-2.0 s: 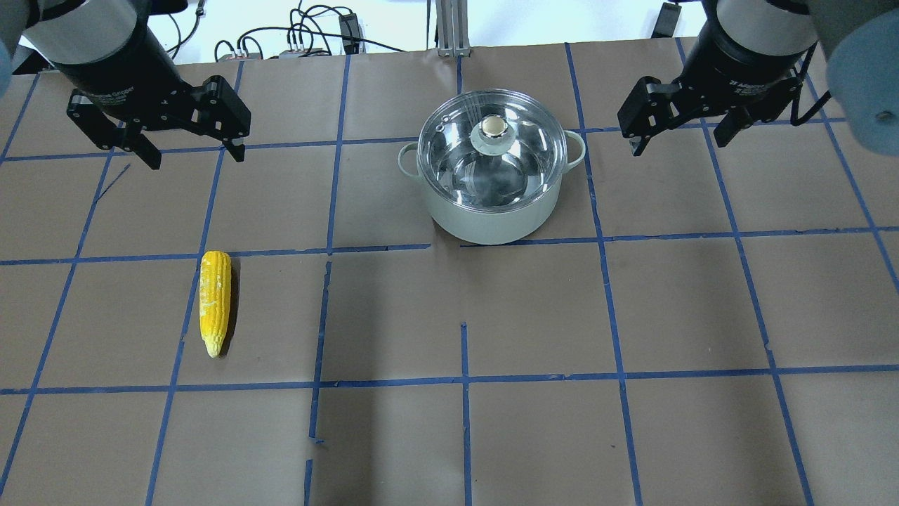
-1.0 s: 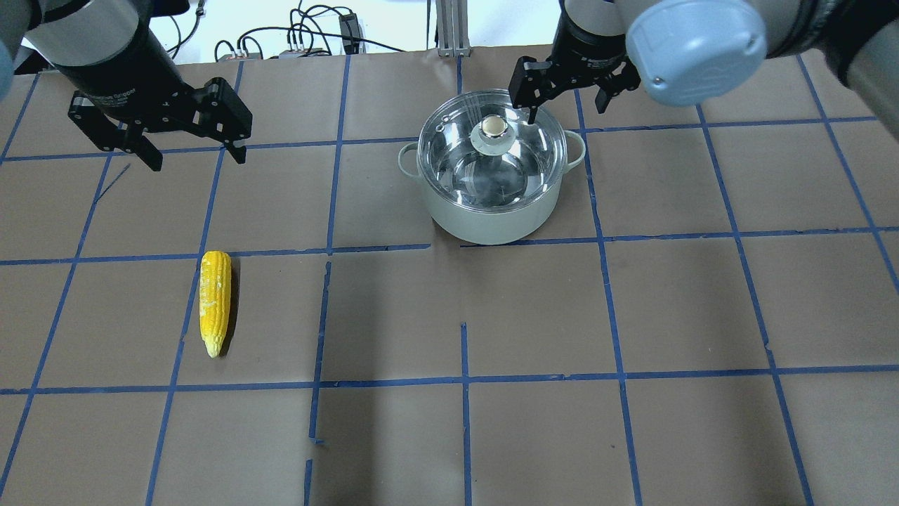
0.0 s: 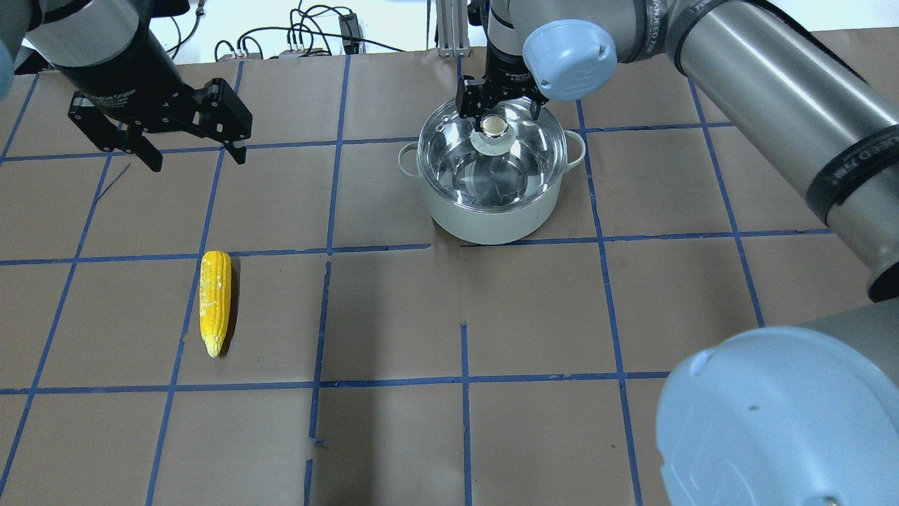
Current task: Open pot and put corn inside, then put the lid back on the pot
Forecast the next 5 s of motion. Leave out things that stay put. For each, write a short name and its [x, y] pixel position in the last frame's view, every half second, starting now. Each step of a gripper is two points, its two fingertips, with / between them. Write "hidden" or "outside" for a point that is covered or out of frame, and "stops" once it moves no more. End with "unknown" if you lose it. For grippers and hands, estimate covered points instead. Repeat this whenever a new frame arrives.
robot's right gripper: [477, 130]/[529, 121] [472, 131]/[522, 122] [481, 132]/[515, 125] [486, 126]/[510, 121] [497, 103]/[500, 102] [490, 109]/[500, 107] [465, 122]/[508, 115] [475, 113]/[526, 104] [478, 117]/[527, 108] [483, 122]/[529, 112] [481, 124]/[528, 114]

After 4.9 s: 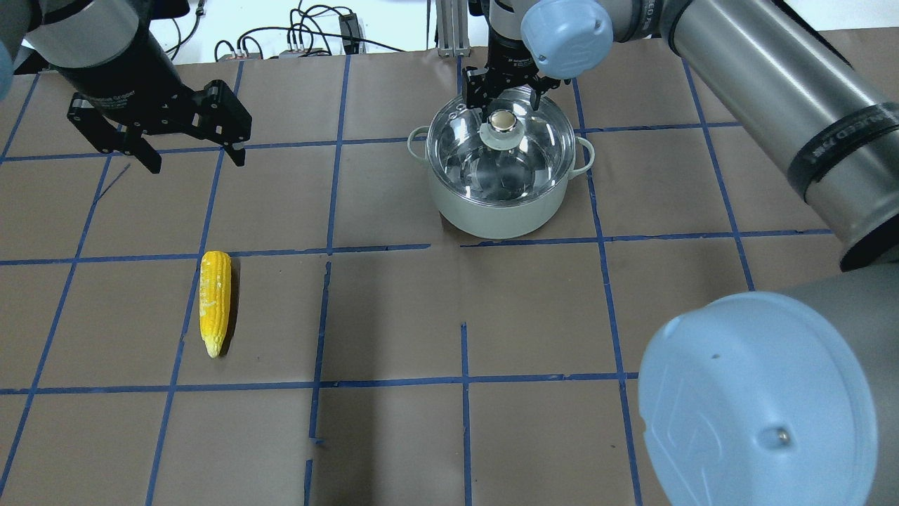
glass pot lid: [501, 146] [501, 146] [504, 145] [505, 140] [527, 111] [576, 83] [634, 67] [665, 58] stops
yellow corn cob: [215, 302] [215, 302] [215, 302] [215, 302] [215, 302] [215, 302] [215, 302] [215, 302] [226, 281] [245, 253] [326, 207]
robot's left gripper: [161, 166]/[239, 159] [161, 166]/[239, 159] [161, 166]/[238, 159] [160, 167]/[238, 160] [159, 172]/[236, 166] [148, 203]/[212, 198] [175, 253]/[226, 250] [191, 274]/[236, 272] [208, 273]/[225, 273] [238, 224]/[250, 224] [321, 154]/[333, 153]
robot's right gripper: [484, 122]/[530, 112] [477, 130]/[523, 119] [486, 129]/[516, 122] [488, 123]/[515, 117] [504, 97]/[531, 89] [561, 61]/[589, 52] [626, 49]/[653, 41] [655, 40]/[683, 32] stops

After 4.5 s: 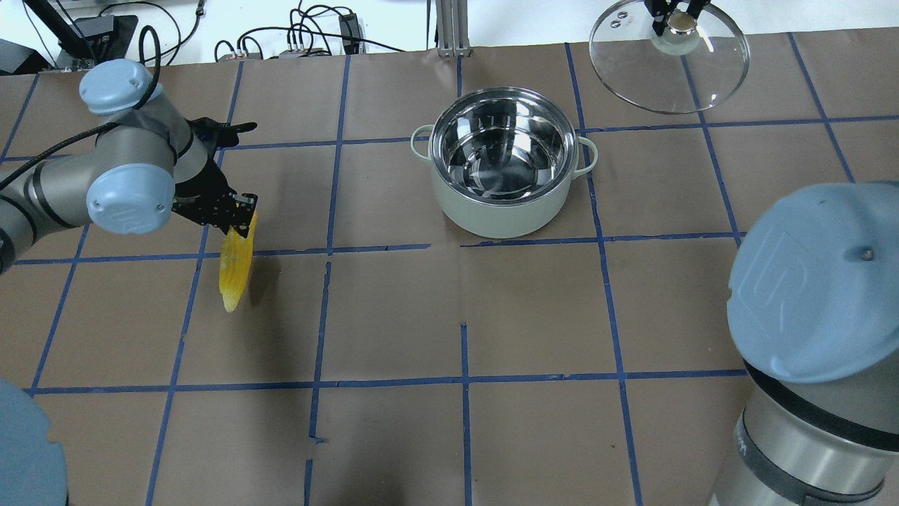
glass pot lid: [669, 55] [668, 55] [667, 56] [662, 57] [634, 64] [606, 71] [573, 84] [528, 117] [517, 127] [514, 133] [511, 141]
yellow corn cob: [237, 257] [319, 211] [401, 164] [474, 125] [486, 137] [498, 149] [507, 157] stops
robot's left gripper: [233, 230]/[244, 230] [312, 161]/[324, 160] [418, 106]/[430, 105] [464, 92]/[474, 91] [453, 105]/[494, 100] [412, 88]/[466, 85] [305, 103]/[366, 104] [225, 133]/[296, 135] [203, 140]/[278, 144] [184, 138]/[259, 137] [186, 145]/[261, 140]
robot's right gripper: [657, 36]/[684, 29] [654, 37]/[682, 30] [653, 37]/[681, 30] [653, 38]/[680, 31] [652, 38]/[679, 31] [621, 43]/[649, 37] [548, 66]/[576, 61] [505, 100]/[534, 95] [500, 106]/[529, 101] [499, 114]/[528, 109] [494, 124]/[522, 119]

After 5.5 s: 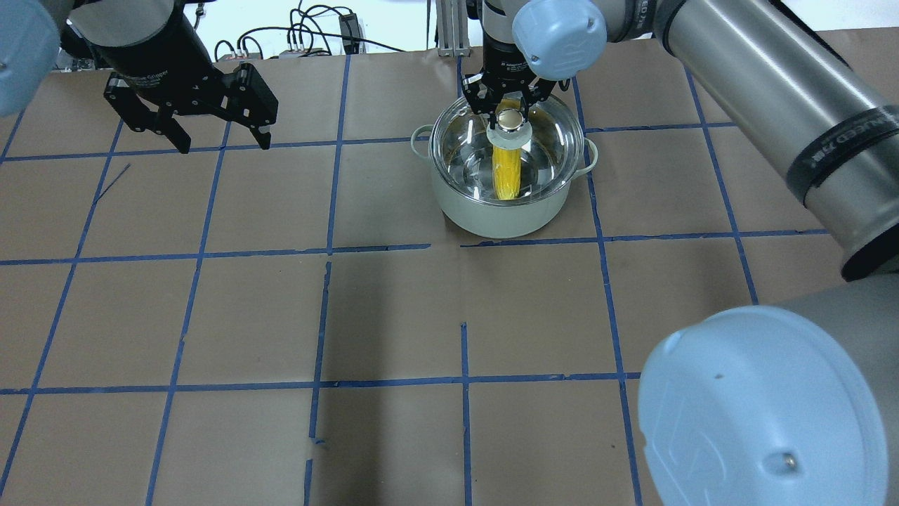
robot's right gripper: [492, 128]/[520, 123] [492, 130]/[519, 125] [488, 129]/[516, 125] [487, 128]/[514, 123] [488, 125]/[516, 120] [488, 120]/[515, 115] [484, 117]/[514, 112] [475, 118]/[523, 109] [467, 118]/[519, 108] [456, 113]/[509, 102] [451, 116]/[504, 105]

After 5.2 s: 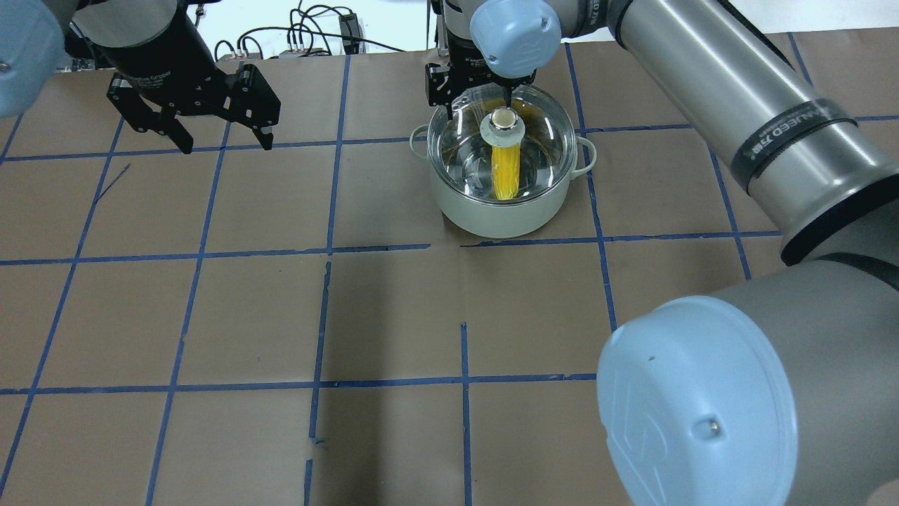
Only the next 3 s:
robot's right gripper: [451, 119]/[504, 108] [453, 120]/[505, 109] [468, 91]/[522, 80] [525, 63]/[584, 53] [576, 82]/[643, 73] [623, 105]/[696, 100] [627, 105]/[701, 100]

